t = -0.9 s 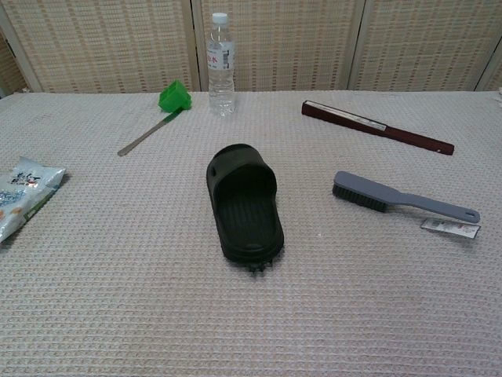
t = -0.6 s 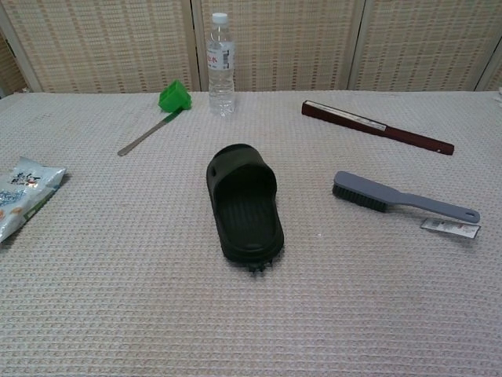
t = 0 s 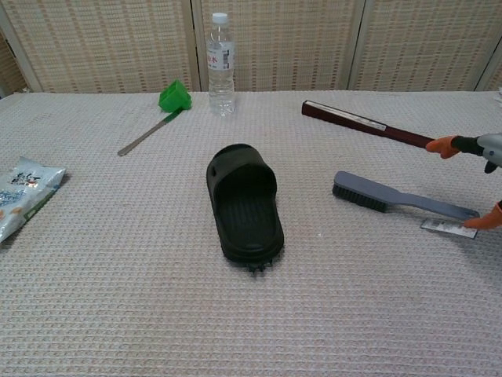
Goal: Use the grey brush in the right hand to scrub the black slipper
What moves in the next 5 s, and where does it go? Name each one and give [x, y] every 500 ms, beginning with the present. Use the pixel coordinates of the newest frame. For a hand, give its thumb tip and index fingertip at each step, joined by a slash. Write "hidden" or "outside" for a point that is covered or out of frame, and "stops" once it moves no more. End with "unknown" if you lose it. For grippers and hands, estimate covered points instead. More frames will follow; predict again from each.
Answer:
grey brush: [400, 198] [400, 198] [400, 198] [402, 192] [403, 176] [370, 154] [317, 141] [288, 143] [281, 147] [281, 147] [276, 147]
right robot hand: [464, 224]/[426, 147] [420, 225]/[405, 192] [415, 214]/[411, 195] [415, 201]/[416, 193] [416, 182]/[417, 177] [386, 159]/[385, 153] [335, 146]/[333, 139] [305, 149]/[304, 143] [296, 153]/[296, 147] [296, 153]/[296, 147] [291, 152]/[291, 146]

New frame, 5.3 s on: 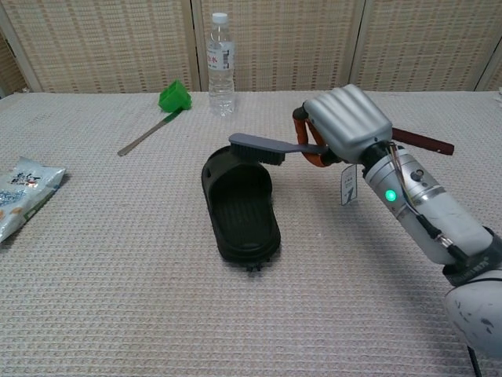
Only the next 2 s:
grey brush: [288, 148] [275, 148] [340, 142] [431, 185] [439, 202]
right robot hand: [303, 153]/[303, 147] [289, 153]/[291, 147] [357, 147]/[358, 141] [449, 191]/[447, 184] [461, 210]/[425, 163]

